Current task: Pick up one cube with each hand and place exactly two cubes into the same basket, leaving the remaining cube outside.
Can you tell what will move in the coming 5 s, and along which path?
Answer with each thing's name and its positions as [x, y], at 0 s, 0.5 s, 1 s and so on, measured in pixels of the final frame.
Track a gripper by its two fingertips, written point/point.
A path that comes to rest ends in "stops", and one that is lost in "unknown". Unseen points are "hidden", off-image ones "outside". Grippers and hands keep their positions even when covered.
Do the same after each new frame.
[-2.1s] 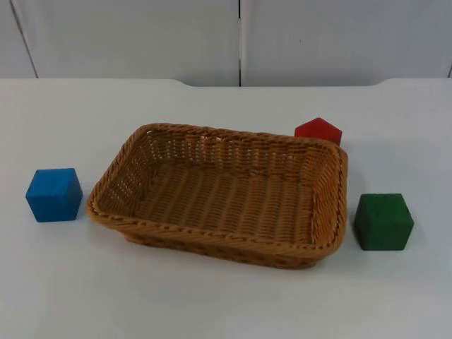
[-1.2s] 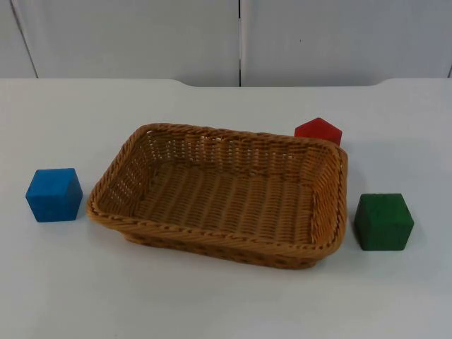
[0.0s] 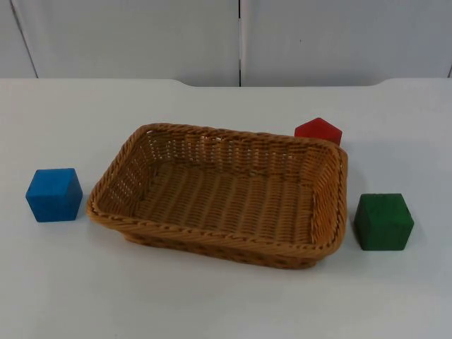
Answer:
robot's left gripper: outside outside outside outside outside outside outside outside outside outside/[9, 98] outside/[28, 106]

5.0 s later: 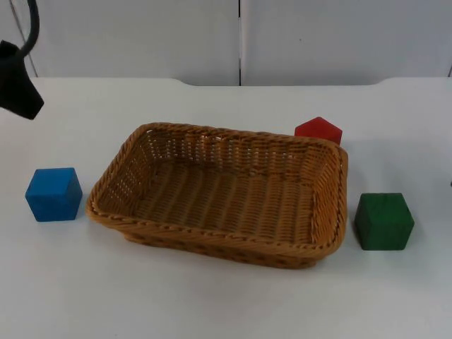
robot's left gripper: outside/[28, 106] outside/[21, 135] outside/[22, 166] [16, 136]/[27, 189] [31, 162]/[31, 215] [37, 172]/[33, 225] [40, 172]/[31, 226] [43, 171]/[27, 225] [44, 168]/[27, 223] [62, 169]/[47, 223] [67, 175]/[55, 221]
robot's right gripper: outside [430, 213]/[451, 168] [421, 229]/[441, 185] [404, 246]/[420, 201] [391, 249]/[402, 201] [386, 255]/[398, 207] [387, 254]/[397, 205] [383, 251]/[390, 200] [381, 250]/[390, 200] [382, 249]/[390, 199] [382, 243]/[389, 204]

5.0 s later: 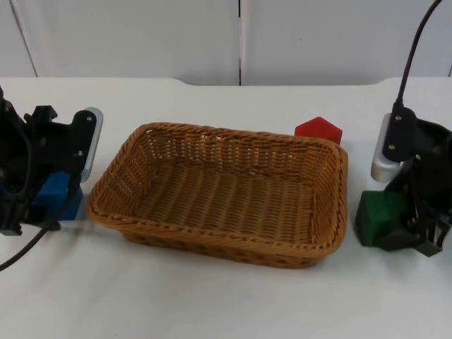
blue cube: [55, 194] [47, 166] [40, 137] [21, 73] [28, 44] [54, 59] [88, 83] [145, 126] [160, 166] [160, 174] [165, 182]
green cube: [384, 219] [395, 186] [406, 153] [422, 97] [429, 70] [404, 68] [357, 78] [296, 139] [293, 170] [290, 181] [287, 191]
robot's left gripper: [67, 175]/[55, 221] [65, 181]/[57, 214] [56, 149]/[53, 181] [18, 50]/[31, 86] [13, 29]/[46, 48] [35, 30]/[69, 40] [80, 74]/[111, 81] [143, 118]/[172, 129] [152, 158]/[180, 168] [153, 173]/[180, 182] [152, 172]/[182, 183]
robot's right gripper: [382, 243]/[389, 204] [384, 224]/[390, 197] [403, 196]/[411, 167] [418, 119]/[434, 91] [424, 89]/[450, 72] [422, 93]/[448, 78] [347, 101]/[373, 84] [288, 164]/[312, 149] [286, 189]/[309, 173] [278, 207]/[301, 192] [278, 207]/[301, 191]

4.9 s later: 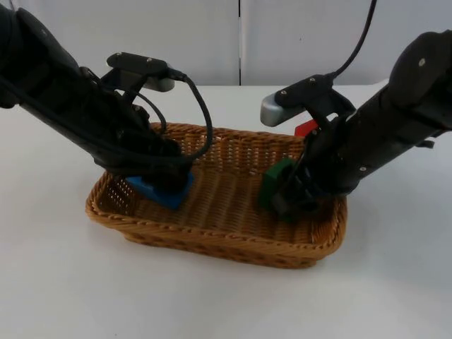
blue cube: [161, 181] [179, 187] stops
green cube: [287, 189] [286, 200] stops
robot's left gripper: [153, 172]/[180, 182] [151, 167]/[184, 179] [136, 38]/[176, 50] outside outside outside outside outside outside outside outside
robot's right gripper: [278, 207]/[301, 191] [274, 198]/[302, 179] [286, 31]/[323, 13] outside outside outside outside outside outside outside outside

